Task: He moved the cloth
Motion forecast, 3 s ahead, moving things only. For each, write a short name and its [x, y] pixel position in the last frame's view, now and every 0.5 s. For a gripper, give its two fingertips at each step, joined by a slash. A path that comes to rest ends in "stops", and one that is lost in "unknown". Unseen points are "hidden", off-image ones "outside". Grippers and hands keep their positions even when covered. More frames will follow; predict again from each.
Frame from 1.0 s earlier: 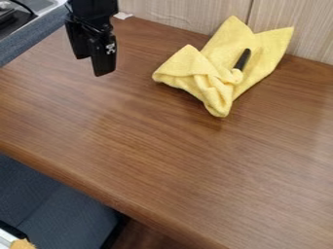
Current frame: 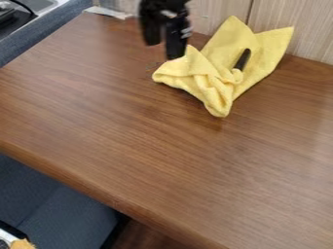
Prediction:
yellow cloth: [223, 64] [223, 65] [223, 66] [216, 72] [181, 85] [134, 95] [122, 99]
black-handled utensil: [239, 65] [239, 66] [240, 71] [233, 77] [199, 88] [155, 93] [145, 95]
black robot gripper: [152, 44]/[176, 57] [191, 39]/[215, 53] [202, 56]/[224, 70] [198, 67]/[221, 82] [163, 74]/[185, 94] [117, 80]/[139, 101] [106, 83]/[127, 104]

